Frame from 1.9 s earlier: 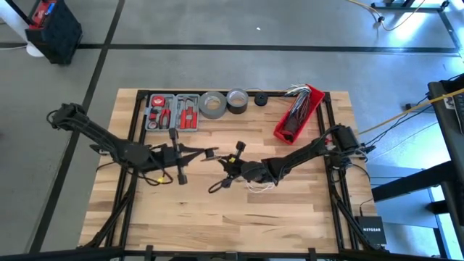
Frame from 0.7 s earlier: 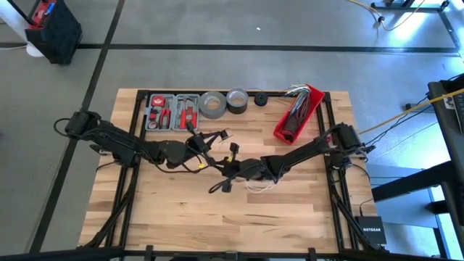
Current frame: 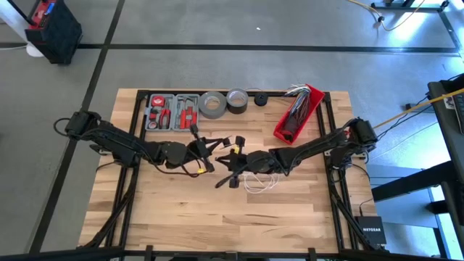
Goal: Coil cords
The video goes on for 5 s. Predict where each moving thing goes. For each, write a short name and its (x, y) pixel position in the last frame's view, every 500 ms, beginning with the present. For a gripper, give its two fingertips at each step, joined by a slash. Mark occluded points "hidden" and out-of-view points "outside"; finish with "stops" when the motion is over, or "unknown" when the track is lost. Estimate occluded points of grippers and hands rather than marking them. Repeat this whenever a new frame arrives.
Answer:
black spool: (226, 141) (227, 141) (227, 141) (227, 141) (227, 142) (227, 142) (227, 142) (230, 148) stops
robot's right gripper: (216, 159)/(216, 158) (217, 164)/(217, 164) (240, 179)/(241, 173) (242, 167)/(245, 160) (228, 167)/(231, 161) (228, 172)/(229, 168) (225, 175)/(226, 171) (227, 168)/(227, 168) (217, 168)/(218, 167) (217, 175)/(218, 172) (240, 201)/(240, 192)

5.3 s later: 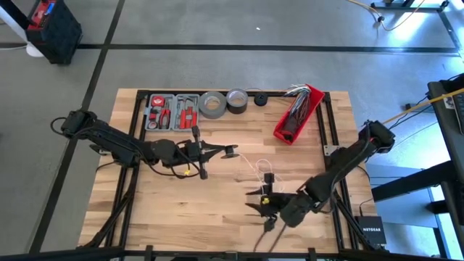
black spool: (230, 152) (227, 151) (224, 151) (221, 150) (221, 167) (220, 172) (225, 165) (232, 147) (227, 130) stops
white cord: (263, 178) (265, 183) (266, 188) (268, 193) (265, 195) (265, 195) (266, 196) (268, 194) stops
robot's left gripper: (224, 147)/(224, 147) (221, 151)/(221, 151) (217, 152)/(217, 152) (217, 147)/(217, 147) (217, 165)/(217, 166) (217, 167)/(217, 167) (217, 166)/(217, 166) (212, 152)/(212, 159) (233, 158)/(233, 165) (242, 168)/(241, 175) (242, 167)/(241, 174)
robot's right gripper: (245, 202)/(245, 193) (256, 185)/(257, 177) (256, 183)/(258, 175) (250, 191)/(252, 177) (239, 177)/(240, 164) (225, 172)/(226, 164) (225, 167)/(225, 166) (241, 140)/(242, 139) (234, 129)/(234, 129) stops

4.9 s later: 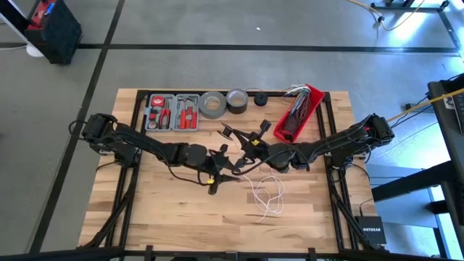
black spool: (227, 132) (226, 133) (227, 140) (230, 146) (228, 144) (225, 142) (222, 140) (223, 140) (225, 141) stops
white cord: (267, 191) (267, 191) (262, 189) (254, 186) stops
robot's left gripper: (241, 171)/(240, 178) (242, 163)/(242, 169) (235, 151)/(235, 151) (214, 144)/(214, 144) (210, 148)/(210, 148) (223, 151)/(223, 151) (232, 151)/(232, 151) (232, 150)/(232, 151) (232, 151)/(233, 152) (233, 157)/(233, 158) (236, 163)/(236, 164)
robot's right gripper: (233, 130)/(234, 130) (233, 130)/(233, 130) (231, 139)/(231, 139) (238, 150)/(239, 149) (233, 142)/(233, 142) (230, 140)/(230, 140) (228, 138)/(228, 138) (228, 139)/(228, 139) (233, 142)/(233, 141) stops

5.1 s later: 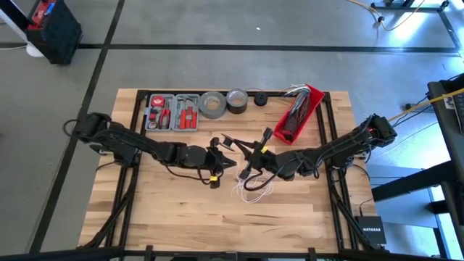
black spool: (228, 142) (228, 142) (228, 142) (228, 145) (227, 149) (225, 147) (224, 143) (222, 140) (224, 142) (229, 147) (233, 152)
white cord: (252, 186) (252, 186) (252, 186) (252, 185) (244, 176) (240, 171) stops
robot's left gripper: (236, 164)/(236, 165) (237, 160)/(237, 168) (241, 159)/(242, 165) (235, 153)/(235, 153) (209, 143)/(209, 143) (210, 147)/(210, 148) (229, 153)/(229, 153) (232, 149)/(232, 150) (232, 150)/(232, 150) (231, 151)/(231, 151) (228, 148)/(228, 149)
robot's right gripper: (234, 140)/(234, 140) (234, 140)/(235, 140) (234, 140)/(234, 140) (235, 144)/(235, 144) (234, 151)/(234, 151) (230, 142)/(230, 142) (230, 140)/(230, 139) (228, 136)/(228, 135) (231, 141)/(231, 140) (238, 145)/(238, 145) (241, 153)/(241, 152)

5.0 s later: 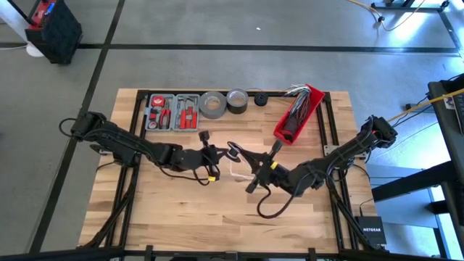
black spool: (233, 152) (228, 159) (224, 148) (223, 140) (223, 139) (231, 144) (237, 147) (239, 146) (239, 146) (237, 148) (235, 150)
white cord: (242, 170) (220, 152) (215, 147) (217, 146) (219, 146) (221, 148) (221, 149) (219, 146) stops
robot's left gripper: (228, 148)/(228, 149) (204, 134)/(204, 134) (205, 144)/(205, 145) (222, 149)/(222, 149) (233, 151)/(234, 151) (235, 149)/(235, 149) (234, 156)/(234, 157) (217, 153)/(217, 158) (209, 154)/(209, 161) (235, 154)/(236, 162) (238, 154)/(238, 158)
robot's right gripper: (241, 153)/(241, 152) (234, 160)/(234, 160) (228, 144)/(228, 144) (230, 134)/(230, 134) (228, 135)/(228, 135) (238, 143)/(239, 143) (245, 147)/(245, 147) (246, 146)/(246, 146) (247, 145)/(247, 145) (243, 147)/(243, 147) (243, 147)/(243, 147)

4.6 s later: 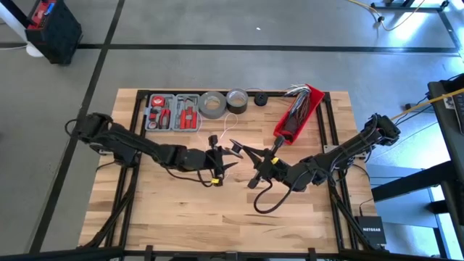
black spool: (236, 149) (235, 150) (233, 151) (228, 146) (225, 140) (226, 134) (228, 130) (234, 137) (234, 151) (227, 144) (220, 139)
robot's left gripper: (236, 154)/(237, 161) (238, 154)/(238, 155) (213, 138)/(213, 138) (204, 144)/(204, 144) (222, 149)/(222, 149) (230, 146)/(230, 146) (230, 145)/(230, 146) (219, 137)/(219, 137) (212, 145)/(212, 145) (215, 148)/(215, 148) (227, 152)/(227, 152)
robot's right gripper: (243, 147)/(243, 147) (243, 147)/(243, 147) (240, 152)/(241, 152) (231, 145)/(231, 145) (230, 138)/(230, 137) (227, 134)/(227, 134) (236, 127)/(236, 126) (241, 139)/(241, 139) (238, 148)/(238, 148) (230, 141)/(230, 141) (226, 138)/(226, 138)

